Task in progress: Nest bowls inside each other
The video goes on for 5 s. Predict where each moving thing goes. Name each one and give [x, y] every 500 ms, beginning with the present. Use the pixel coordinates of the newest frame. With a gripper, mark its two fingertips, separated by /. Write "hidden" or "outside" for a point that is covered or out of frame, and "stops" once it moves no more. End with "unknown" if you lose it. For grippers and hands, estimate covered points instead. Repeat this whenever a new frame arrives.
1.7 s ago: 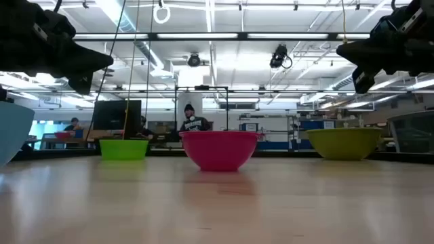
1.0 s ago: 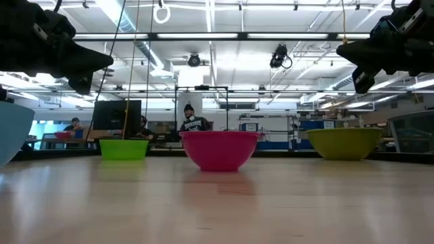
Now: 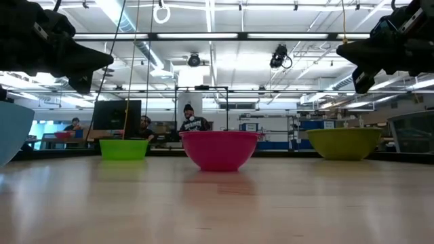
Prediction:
light blue bowl: [11, 131] [11, 131] [11, 131] [11, 131] [12, 130] [27, 125] [86, 113] [145, 102] [201, 96] [252, 101] [303, 96]
robot's left gripper: [112, 60]/[112, 59] [114, 41]/[114, 40] [121, 40]/[120, 39] [22, 76]/[11, 63] [6, 129]/outside [6, 126]/[5, 126] [131, 73]/[131, 73] [167, 85]/[167, 85] [171, 83]/[173, 82] [166, 85]/[176, 81] [171, 81]/[181, 77]
robot's right gripper: [338, 51]/[337, 53] [338, 51]/[337, 53] [332, 45]/[332, 48] [322, 74]/[322, 81] [300, 70]/[302, 86] [268, 73]/[275, 84] [210, 27]/[219, 38] [200, 68]/[212, 72] [221, 87]/[222, 87] [275, 101]/[276, 101] [328, 99]/[329, 99]

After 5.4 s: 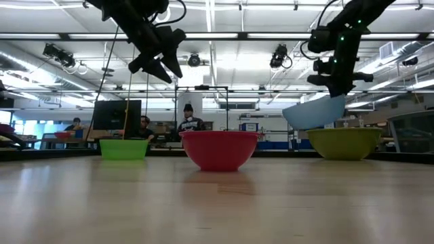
light blue bowl: [315, 113] [328, 123] [338, 140] [338, 140] [338, 140] [338, 140] [338, 140] [338, 140] [338, 140] [342, 140] [344, 140]
teal bowl: hidden hidden hidden hidden hidden hidden hidden [330, 114] [311, 105] [335, 109] hidden
large olive green bowl: [344, 143] [335, 141] [338, 143] [338, 143] [338, 143] [338, 143] [338, 143] [338, 143] [338, 143] [342, 143] [344, 143]
robot's left gripper: [171, 81]/[181, 77] [171, 82]/[181, 77] [171, 82]/[181, 77] [179, 78]/[186, 74] [183, 74]/[189, 70] [184, 74]/[189, 69] [183, 74]/[188, 70] [185, 72]/[190, 69] [183, 74]/[189, 70] [178, 79]/[185, 75] [165, 89]/[172, 85]
robot's right gripper: [333, 108]/[334, 107] [343, 114]/[344, 113] [335, 109]/[345, 105] [299, 86]/[305, 90] [430, 74]/[413, 86] outside outside [344, 83]/[344, 83] [326, 84]/[326, 84] [344, 89]/[345, 89] [344, 95]/[358, 96]

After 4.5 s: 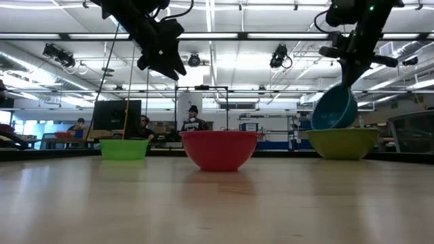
small lime green bowl: [123, 149] [123, 149] [123, 149] [138, 137] [174, 108] [211, 79] [221, 85] [242, 92] [282, 100] [322, 109] [334, 131]
robot's left gripper: [178, 79]/[185, 75] [165, 89]/[172, 85] [110, 141]/[114, 141] [125, 142]/[126, 143] [146, 137]/[146, 138] [202, 88]/[202, 88] [215, 92]/[215, 92] [216, 88]/[215, 89] [225, 76]/[221, 74] [210, 85]/[210, 79] [209, 86]/[209, 80]
robot's right gripper: [344, 89]/[345, 89] [344, 95]/[358, 96] [312, 82]/[325, 88] [303, 91]/[315, 97] [276, 73]/[285, 83] [245, 41]/[245, 51] [243, 65]/[239, 72] [246, 79]/[246, 79] [267, 97]/[267, 97] [312, 101]/[312, 101] [325, 124]/[328, 124]

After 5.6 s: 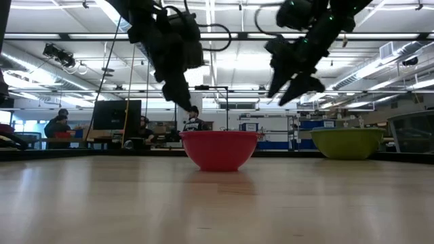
pink bowl: [219, 150] [219, 150] [244, 136] [305, 97] [340, 115] [349, 127] hidden hidden hidden hidden hidden
robot's left gripper: [191, 110]/[189, 100] [193, 114]/[192, 102] [193, 115]/[193, 105] [188, 119]/[191, 110] [190, 118]/[194, 109] [189, 116]/[193, 107] [188, 89]/[192, 80] [185, 88]/[188, 79] [181, 32]/[181, 23] [141, 17]/[141, 17] [133, 26]/[133, 25]
robot's right gripper: [271, 98]/[282, 106] [239, 129]/[253, 140] [251, 147]/[252, 148] [330, 92]/[331, 92] [356, 115]/[360, 115] [354, 121]/[366, 122] [354, 123]/[366, 123] [352, 121]/[364, 121] [276, 44]/[279, 51] outside [315, 4]/[315, 4]

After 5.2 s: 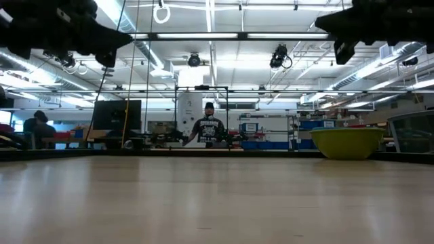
robot's left gripper: [132, 37]/[132, 37] [123, 44]/[123, 44] [121, 54]/[121, 54] [116, 40]/[116, 40] [113, 47]/[113, 47] [113, 53]/[113, 53] stops
robot's right gripper: [316, 23]/[316, 23] [325, 39]/[325, 40] [331, 44]/[331, 44] [343, 36]/[343, 36] [361, 28]/[361, 28] [358, 30]/[356, 32] stops

